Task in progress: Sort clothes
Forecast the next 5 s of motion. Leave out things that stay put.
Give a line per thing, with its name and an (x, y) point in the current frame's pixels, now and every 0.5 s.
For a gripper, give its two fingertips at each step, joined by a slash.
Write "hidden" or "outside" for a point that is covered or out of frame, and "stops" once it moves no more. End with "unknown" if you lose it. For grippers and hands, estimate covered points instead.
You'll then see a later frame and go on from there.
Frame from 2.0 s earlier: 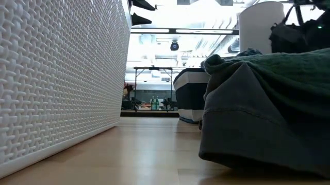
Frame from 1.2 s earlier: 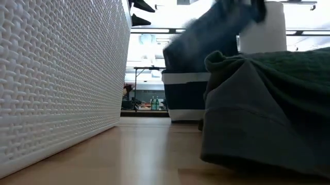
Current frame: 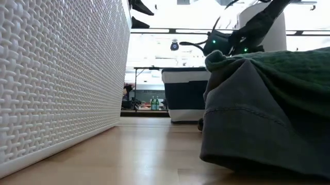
navy and white striped fabric bin: (210, 95) (217, 92) stops
green cloth: (285, 80) (284, 77) (284, 77) (284, 77) (284, 77) (289, 69) (288, 41) (288, 20) (295, 30) (298, 35) (294, 45)
dark gray garment: (271, 122) (264, 121) (264, 121) (264, 121) (265, 121) (269, 116) (275, 86) (278, 56) (270, 65) (267, 81) (267, 85)
right gripper: (217, 87)/(223, 89) (226, 75)/(240, 77) (210, 61)/(227, 63) (241, 37)/(246, 32) (296, 39)/(303, 41) (297, 56)/(306, 60) outside outside outside outside outside

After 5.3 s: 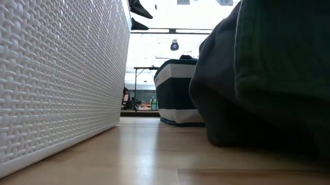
navy and white striped fabric bin: (216, 94) (216, 94) (216, 94) (216, 94) (216, 94) (216, 94) (216, 94) (213, 92) (206, 91) (203, 94) (204, 95)
green cloth: (291, 51) (295, 59) (269, 33) (242, 8) (210, 17) (199, 31) (200, 52) (206, 75) hidden (203, 77) (201, 77)
dark gray garment: (267, 85) (271, 87) (269, 83) (268, 78) (268, 78) (268, 78) (268, 78) (270, 78) (273, 78) stops
left gripper: (153, 18)/(148, 29) (153, 18)/(148, 29) (153, 18)/(148, 29) (153, 18)/(148, 29) (153, 18)/(148, 29) (153, 18)/(148, 29) (153, 19)/(149, 30) (156, 24)/(151, 35) (158, 20)/(154, 32) (159, 13)/(156, 27) (160, 11)/(157, 25)
right gripper: (289, 31)/(302, 33) (294, 39)/(302, 41) outside outside outside outside (206, 45)/(211, 48) (221, 80)/(227, 81) (219, 79)/(228, 81) (212, 69)/(225, 71) (214, 52)/(227, 54)

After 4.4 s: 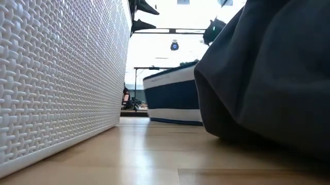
navy and white striped fabric bin: (203, 94) (204, 95) (205, 96) (206, 96) (206, 96) (206, 96) (206, 96) (206, 96) (206, 96) (218, 95) (224, 94)
dark gray garment: (273, 78) (273, 78) (273, 78) (274, 78) (275, 79) (272, 77) (244, 45) (197, 17) (178, 63) (188, 68) (190, 65)
left gripper: (159, 14)/(156, 27) (160, 12)/(157, 26) (160, 10)/(158, 24) (160, 7)/(159, 22) (161, 4)/(160, 20) (161, 4)/(160, 18) (161, 0)/(163, 8) outside outside outside outside
right gripper: (211, 72)/(224, 75) (214, 55)/(226, 57) (216, 39)/(229, 40) (242, 38)/(256, 40) (278, 49)/(292, 51) (279, 48)/(286, 50) (250, 3)/(256, 4) outside (197, 58)/(203, 59) (215, 80)/(222, 81) (212, 65)/(218, 64)

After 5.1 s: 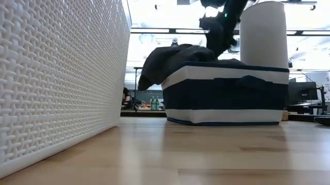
white woven plastic basket: (57, 71) (57, 71) (71, 67) (78, 63) (84, 64) (87, 65) stops
navy and white striped fabric bin: (225, 94) (225, 94) (225, 94) (233, 93) (239, 92) stops
dark gray garment: (190, 64) (190, 63) (194, 63) (201, 64) (202, 61) stops
left gripper: outside outside outside (94, 15)/(101, 13) (103, 20)/(110, 16) (104, 18)/(105, 15) (94, 10)/(88, 10) (88, 18)/(80, 18) (81, 26)/(72, 26) (75, 33)/(64, 33) (75, 33)/(64, 33)
right gripper: (210, 60)/(216, 59) (212, 53)/(218, 53) (222, 69)/(233, 69) (239, 77)/(250, 77) (247, 70)/(259, 71) (253, 62)/(263, 63) (262, 56)/(266, 56) (271, 43)/(277, 45) (280, 31)/(287, 33) (289, 18)/(298, 22) (281, 32)/(289, 36)

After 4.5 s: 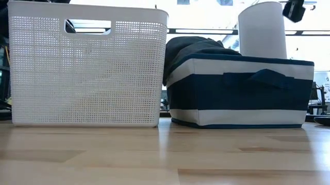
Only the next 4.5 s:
right gripper: (289, 18)/(298, 22) (281, 32)/(289, 36) (273, 46)/(281, 50) (266, 61)/(273, 64) stops

